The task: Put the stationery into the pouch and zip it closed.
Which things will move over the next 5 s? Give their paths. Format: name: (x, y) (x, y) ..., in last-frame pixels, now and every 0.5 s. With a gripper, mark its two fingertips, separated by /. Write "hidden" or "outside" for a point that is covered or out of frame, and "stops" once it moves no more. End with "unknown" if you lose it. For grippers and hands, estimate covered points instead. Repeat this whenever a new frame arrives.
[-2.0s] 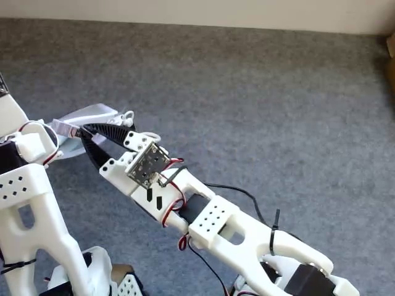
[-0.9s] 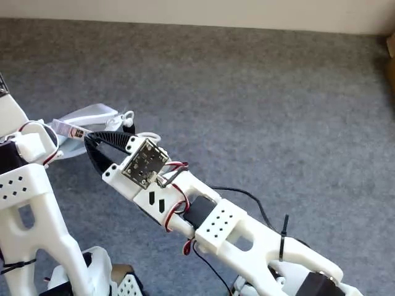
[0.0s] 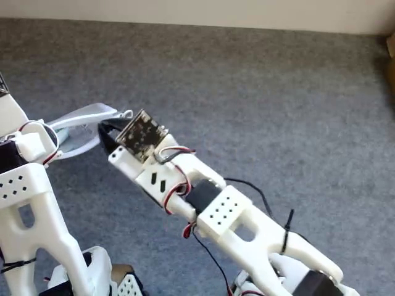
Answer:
right gripper: (98, 125)/(101, 121) (117, 124)/(120, 121) (135, 147)/(138, 144) (132, 144)/(141, 135) (128, 142)/(143, 127) (125, 140)/(142, 123) (121, 137)/(138, 121) (119, 135)/(135, 120) (119, 135)/(135, 120) (119, 135)/(134, 121) (120, 134)/(130, 125)

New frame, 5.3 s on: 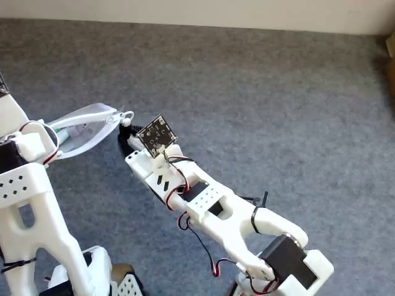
translucent mesh zipper pouch: (75, 131) (76, 130) (78, 130) (87, 129) (99, 126) (114, 122) (118, 134) (114, 166) stops
small pale pink labelled case: (79, 130) (79, 130) (79, 130) hidden hidden hidden hidden hidden hidden hidden (110, 128)
green and white glue stick: (60, 136) (60, 136) (60, 136) hidden hidden hidden hidden hidden hidden hidden (80, 159)
left gripper: (51, 144)/(56, 142) (51, 144)/(56, 141) (53, 143)/(61, 140) (67, 141)/(88, 136) (86, 139)/(114, 134) (109, 137)/(143, 136) (126, 134)/(171, 136) (139, 128)/(185, 131) (105, 118)/(154, 116) (81, 133)/(121, 129) (58, 147)/(87, 142)
right gripper: (120, 133)/(128, 126) (127, 135)/(134, 130) (136, 142)/(142, 137) (154, 166)/(160, 162) (171, 182)/(178, 177) (180, 183)/(186, 177) (180, 183)/(187, 177) (180, 183)/(187, 178) (183, 181)/(195, 171) (187, 183)/(202, 172) (191, 186)/(208, 172)

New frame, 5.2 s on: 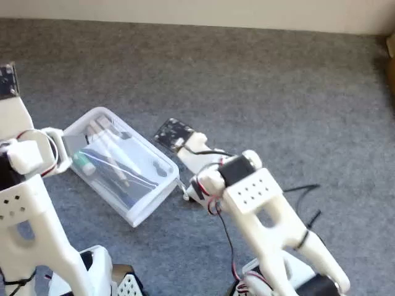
translucent mesh zipper pouch: (114, 166) (114, 166) (114, 166) (114, 166) (114, 166) (114, 164) (122, 149) (160, 128) (169, 137) (165, 146) (162, 146)
small pale pink labelled case: (110, 128) (110, 128) (110, 128) (110, 128) (110, 128) (109, 126) (121, 127) (192, 155) hidden hidden hidden
left gripper: (48, 153)/(74, 147) (50, 160)/(85, 153) (52, 167)/(94, 158) (52, 168)/(94, 159) (52, 168)/(94, 159) (51, 167)/(94, 158) (51, 165)/(95, 155) (59, 162)/(110, 155) (75, 157)/(135, 153) (90, 149)/(153, 153) (101, 156)/(165, 169)
right gripper: (193, 187)/(211, 173) (190, 192)/(208, 178) (188, 196)/(205, 182) (189, 194)/(203, 183) (192, 194)/(200, 188) (197, 184)/(204, 178) (195, 143)/(201, 138) (185, 96)/(191, 91) (175, 115)/(182, 110) (163, 129)/(170, 123) (158, 128)/(165, 122)

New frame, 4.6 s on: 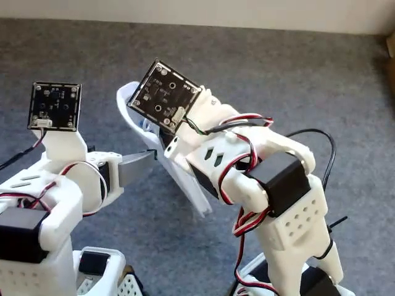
translucent mesh zipper pouch: (164, 147) (162, 146) (155, 147) (147, 146) (141, 141) (129, 142) (127, 144) (125, 147) (128, 152) (122, 160) (120, 160)
left gripper: (93, 147)/(156, 154) (103, 158)/(167, 173) (98, 153)/(156, 157) (100, 150)/(145, 149) (104, 148)/(126, 151) (104, 158)/(116, 161) (106, 159)/(115, 161) (105, 157)/(115, 157) (102, 158)/(129, 158) (95, 159)/(124, 157) (94, 163)/(112, 158)
right gripper: (160, 130)/(167, 125) (157, 127)/(164, 121) (147, 135)/(154, 130) (150, 144)/(157, 138) (159, 138)/(166, 131) (164, 132)/(172, 125) (166, 99)/(175, 92) (157, 85)/(165, 78) (181, 121)/(189, 113) (177, 155)/(184, 147) (175, 155)/(183, 147)

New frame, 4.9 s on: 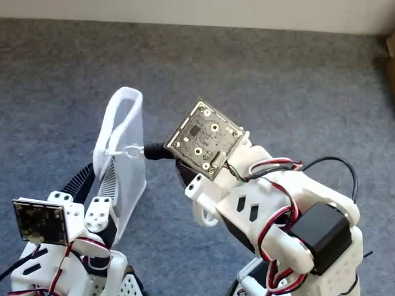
left gripper: (94, 163)/(112, 158) (93, 163)/(111, 157) (92, 162)/(110, 157) (90, 163)/(107, 156) (81, 167)/(98, 158) stops
right gripper: (177, 160)/(183, 152) (171, 136)/(181, 126) (165, 112)/(178, 99) (167, 93)/(185, 79) (202, 94)/(227, 86) (175, 119)/(196, 108) (146, 146)/(164, 130) (116, 162)/(132, 143) (100, 155)/(118, 139) (99, 152)/(112, 140) (104, 128)/(112, 121)

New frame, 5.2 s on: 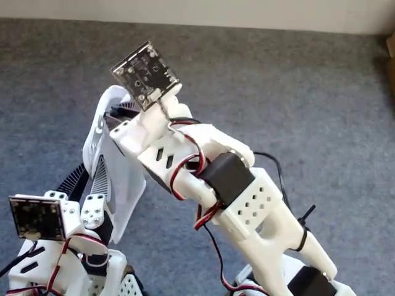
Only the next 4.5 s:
translucent mesh zipper pouch: (115, 162) (118, 160) (113, 169) (108, 177) (98, 186) (69, 209) stops
small pale pink labelled case: hidden hidden hidden hidden (116, 223) (104, 229) (104, 229) (104, 229) hidden hidden
green and white glue stick: hidden hidden hidden hidden (130, 176) (104, 192) stops
left gripper: (85, 163)/(101, 155) (88, 165)/(105, 158) (78, 165)/(107, 157) (68, 165)/(108, 156) (46, 168)/(94, 154) (7, 173)/(37, 160) (26, 180)/(42, 179) (90, 181)/(107, 178) (114, 188)/(129, 188) (126, 196)/(138, 198)
right gripper: (105, 115)/(112, 108) (141, 86)/(146, 78) (178, 103)/(185, 97) (216, 119)/(223, 115) (253, 136)/(262, 133) (265, 163)/(272, 161) (257, 174)/(261, 172) (251, 192)/(256, 190) (244, 204)/(248, 201) (241, 210)/(245, 208)

